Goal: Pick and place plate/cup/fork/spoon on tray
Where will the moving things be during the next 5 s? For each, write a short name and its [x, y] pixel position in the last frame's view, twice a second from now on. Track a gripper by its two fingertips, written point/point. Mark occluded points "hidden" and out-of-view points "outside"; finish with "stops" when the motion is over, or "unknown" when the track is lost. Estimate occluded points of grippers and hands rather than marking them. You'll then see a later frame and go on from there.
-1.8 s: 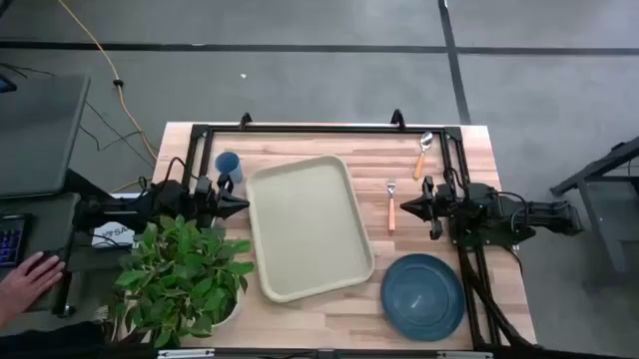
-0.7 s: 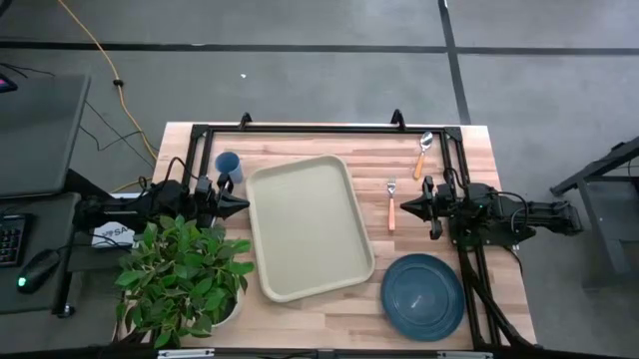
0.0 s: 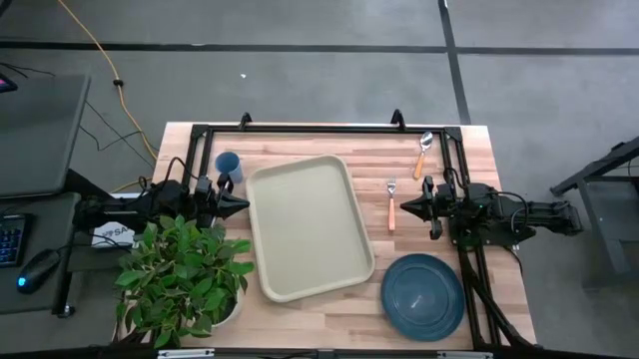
robot's right gripper: [401, 207]/[401, 207] [401, 207]/[401, 207] [401, 207]/[401, 207] [401, 207]/[401, 207] [401, 207]/[401, 207] [401, 207]/[401, 207] [401, 207]/[401, 207] [437, 159]/[437, 159] [420, 231]/[421, 224] [425, 252]/[433, 247] [424, 260]/[433, 254]

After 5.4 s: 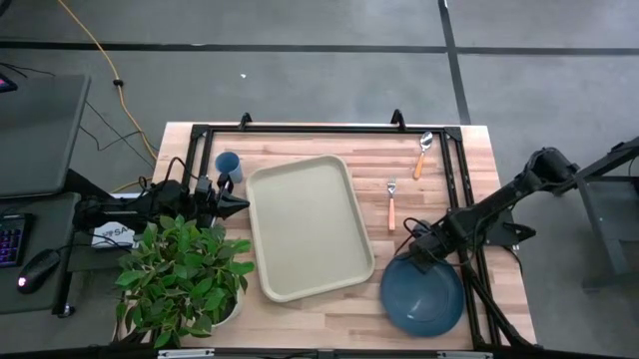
blue plate: [422, 294] [391, 283] [359, 271] [316, 228] [300, 221] stops
robot's left gripper: [248, 205]/[248, 205] [248, 205]/[248, 205] [248, 205]/[248, 205] [248, 205]/[248, 205] [248, 205]/[248, 205] [248, 205]/[248, 205] [248, 205]/[248, 205] [248, 205]/[248, 205] [246, 202]/[246, 202] [243, 169]/[243, 170] [232, 162]/[243, 171]
robot's right gripper: [429, 259]/[432, 256] [446, 280]/[446, 280] [387, 247]/[387, 247] [337, 197]/[337, 197] [335, 214]/[335, 214] [335, 215]/[335, 215] [335, 208]/[343, 206] [388, 200]/[397, 196] [388, 194]/[397, 194] [380, 181]/[388, 183] [381, 182]/[389, 182]

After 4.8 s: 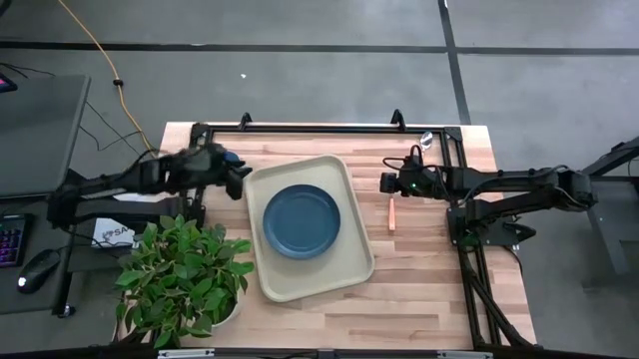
blue cup: [229, 168] [229, 168] hidden hidden hidden hidden hidden [259, 183] stops
robot's left gripper: [246, 164]/[251, 169] [232, 166]/[243, 175] [228, 166]/[238, 173] [231, 170]/[235, 173] [249, 155]/[249, 155] [259, 188]/[259, 188] [264, 192]/[264, 192] [266, 188]/[269, 192] [266, 171]/[272, 180] [273, 128]/[277, 138] [265, 127]/[267, 135]
robot's right gripper: [380, 181]/[389, 183] [381, 182]/[389, 182] [381, 182]/[389, 182] [381, 181]/[390, 182] [381, 181]/[390, 182] [381, 181]/[389, 181] [381, 181]/[389, 182] [381, 181]/[389, 182] [380, 182]/[389, 182] [394, 192]/[405, 192] [383, 200]/[393, 200]

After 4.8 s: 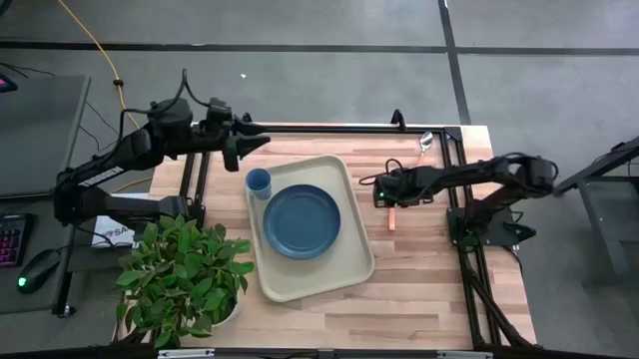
fork with pink handle: [391, 204] [391, 204] [378, 180] [364, 156] [355, 135] [355, 135] [350, 138] [348, 143] [340, 158] [334, 172] [338, 177]
robot's left gripper: [267, 129]/[269, 137] [264, 126]/[266, 135] [264, 126]/[266, 135] [274, 132]/[277, 139] [328, 163]/[329, 169] [346, 166]/[347, 170] [350, 172]/[351, 175] [349, 171]/[349, 172] [322, 179]/[321, 180] [320, 203]/[318, 203] [324, 206]/[323, 206]
robot's right gripper: [389, 201]/[400, 200] [386, 201]/[395, 202] [396, 200]/[397, 200] [361, 159]/[361, 159] [355, 132]/[355, 132] [354, 135]/[354, 134] [347, 138]/[347, 138] [347, 141]/[346, 141] [361, 147]/[359, 142] [354, 153]/[350, 140] [354, 159]/[348, 147]

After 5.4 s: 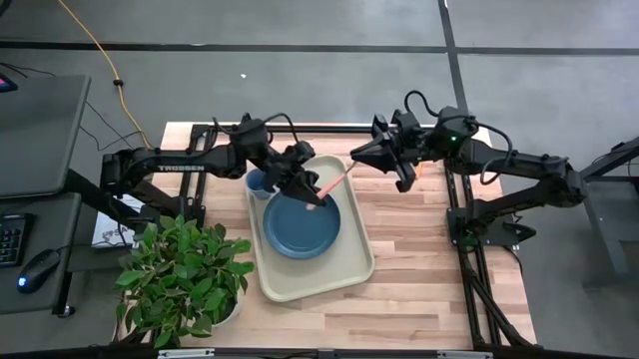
fork with pink handle: [339, 177] [363, 170] [361, 167] [351, 166] [348, 166] [338, 162] [331, 146] [328, 149] [336, 148] [345, 148] hidden
robot's left gripper: [323, 201]/[321, 201] [330, 177]/[322, 177] [332, 162]/[329, 173] [343, 180]/[343, 192] [346, 188]/[346, 189] [330, 171]/[330, 172] [333, 156]/[333, 157] [333, 156]/[334, 157] [332, 157]/[333, 158] [333, 160]/[335, 162] [297, 135]/[301, 142]
robot's right gripper: [353, 155]/[352, 154] [377, 150]/[377, 150] [365, 164]/[365, 164] [349, 156]/[349, 156] [347, 157]/[347, 157] [365, 164]/[368, 155] [367, 164]/[374, 152] [330, 150]/[338, 144] [319, 151]/[326, 144] [328, 147]/[330, 146] [354, 181]/[354, 180]

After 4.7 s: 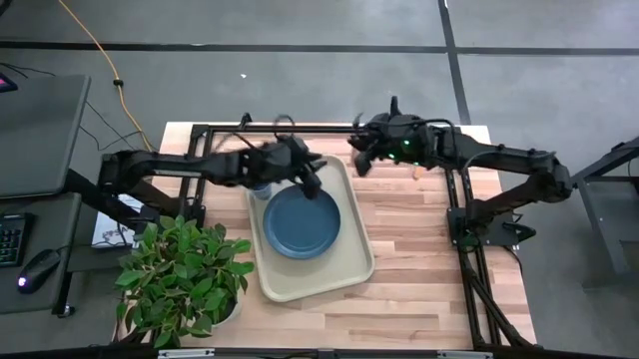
fork with pink handle: [356, 143] hidden hidden [323, 268] [321, 262] hidden hidden hidden hidden hidden hidden
robot's left gripper: [323, 158]/[326, 163] [279, 119]/[282, 126] [270, 117]/[273, 123] stops
robot's right gripper: [348, 141]/[349, 140] [345, 214]/[345, 213] [334, 257]/[333, 256] [322, 272]/[321, 270] [319, 269]/[318, 266] [316, 268]/[315, 264] [315, 284]/[315, 283] [312, 281]/[312, 281] [309, 276]/[309, 276] [307, 270]/[307, 270] [332, 265]/[332, 265]

